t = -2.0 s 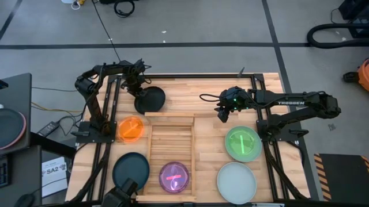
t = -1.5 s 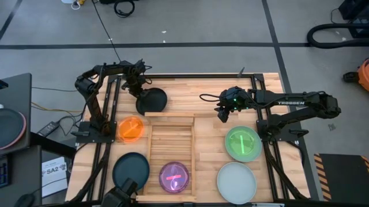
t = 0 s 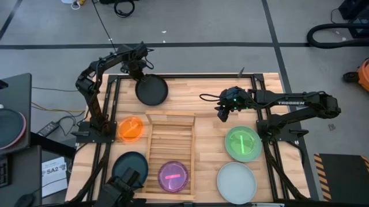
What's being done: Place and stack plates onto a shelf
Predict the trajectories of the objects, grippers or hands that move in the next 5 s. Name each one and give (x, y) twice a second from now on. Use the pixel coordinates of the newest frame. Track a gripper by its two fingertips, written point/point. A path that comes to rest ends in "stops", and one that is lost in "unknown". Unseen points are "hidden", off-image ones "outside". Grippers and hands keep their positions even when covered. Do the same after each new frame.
black plate: (152, 90) (147, 93) (146, 94) (147, 98) (148, 96) (151, 97) (156, 102) (160, 125) (162, 139) (165, 143) (169, 145)
robot's left gripper: (139, 82)/(139, 82) (135, 83)/(135, 84) (134, 84)/(135, 85) (138, 87)/(139, 87) (137, 84)/(137, 84) (137, 82)/(137, 82) (142, 89)/(142, 90) (148, 113)/(148, 114) (145, 130)/(145, 131) (146, 139)/(146, 139) (151, 142)/(151, 142)

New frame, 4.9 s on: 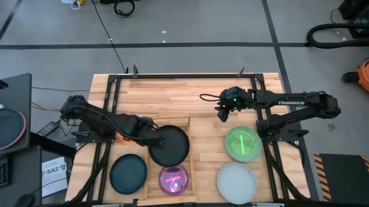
robot's left gripper: (150, 142)/(151, 142) (153, 140)/(153, 140) (154, 141)/(155, 141) (154, 143)/(155, 143) (153, 142)/(155, 142) (152, 141)/(156, 142) (152, 140)/(158, 142) (155, 143)/(160, 147) (168, 137)/(169, 144) (172, 106)/(172, 112) (172, 86)/(172, 91)
robot's right gripper: (215, 108)/(217, 104) (215, 108)/(217, 104) (215, 108)/(217, 104) (215, 108)/(217, 104) (215, 108)/(217, 104) (215, 108)/(217, 104) (215, 108)/(217, 104) (218, 111)/(220, 106) (219, 115)/(220, 111) (227, 126)/(227, 122) (242, 127)/(245, 123)

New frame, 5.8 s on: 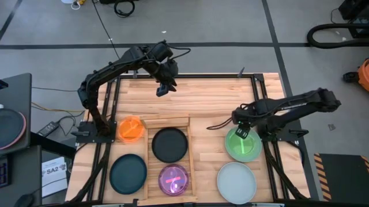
robot's right gripper: (242, 128)/(244, 124) (239, 131)/(240, 126) (238, 133)/(238, 128) (236, 132)/(236, 127) (236, 132)/(237, 127) (237, 133)/(237, 128) (238, 135)/(238, 130) (238, 135)/(237, 130) (236, 131)/(236, 126) (237, 134)/(236, 129) (237, 134)/(237, 131)

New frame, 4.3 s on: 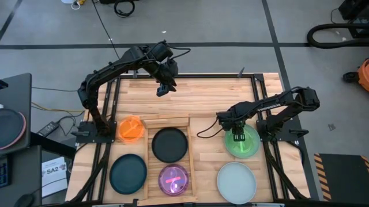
translucent green plate: (241, 140) (240, 142) (240, 143) (240, 143) (239, 141) (230, 138) (209, 138) (188, 148) (179, 162) (176, 172) (174, 180)
robot's left gripper: (176, 86)/(176, 91) (176, 86)/(176, 91) (176, 86)/(176, 91) (176, 86)/(176, 91) (174, 82)/(174, 88) (150, 79)/(150, 84) (132, 96)/(131, 102) (122, 104)/(122, 110) stops
robot's right gripper: (236, 132)/(235, 127) (237, 135)/(237, 130) (237, 133)/(237, 133) (238, 132)/(238, 132) (241, 129)/(241, 129) (233, 125)/(233, 125) (215, 123)/(215, 123) (196, 133)/(196, 133) (185, 153)/(185, 152) (181, 163)/(181, 163) (180, 167)/(180, 167)

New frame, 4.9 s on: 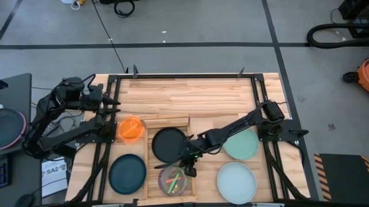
robot's left gripper: (121, 104)/(121, 110) (121, 104)/(121, 110) (121, 104)/(121, 110) (121, 104)/(121, 110) (121, 104)/(121, 110) (121, 104)/(121, 110) (121, 104)/(121, 110) (117, 113)/(117, 118) (118, 112)/(118, 117) (126, 104)/(126, 109) (133, 122)/(132, 128)
robot's right gripper: (180, 167)/(180, 167) (181, 166)/(181, 166) (183, 166)/(183, 166) (182, 166)/(182, 165) (181, 168)/(180, 163) (180, 168)/(180, 162) (181, 170)/(181, 163) (186, 166)/(185, 159) (197, 148)/(196, 140) (197, 135)/(197, 127) (199, 132)/(199, 125)

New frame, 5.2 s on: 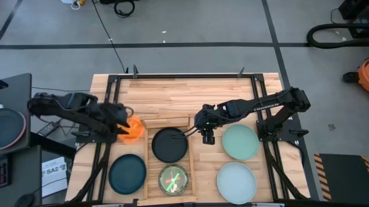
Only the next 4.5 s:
dark teal plate: (128, 174) (128, 174) (128, 174) (127, 174) (126, 174) (126, 175) (129, 180) (128, 183) (134, 175) (150, 161)
robot's left gripper: (130, 128)/(129, 134) (131, 140)/(130, 146) (134, 146)/(133, 153) (137, 151)/(136, 156) (137, 154)/(136, 160) (137, 156)/(136, 160) (135, 160)/(135, 160) (133, 167)/(133, 167) (138, 158)/(137, 159) (155, 138)/(155, 138)
robot's right gripper: (199, 132)/(199, 125) (199, 133)/(199, 125) (204, 142)/(203, 135) (207, 148)/(205, 140) (207, 148)/(205, 140) (207, 148)/(205, 140) (207, 148)/(205, 140) (208, 148)/(206, 140) (212, 147)/(210, 140) (214, 151)/(212, 143)

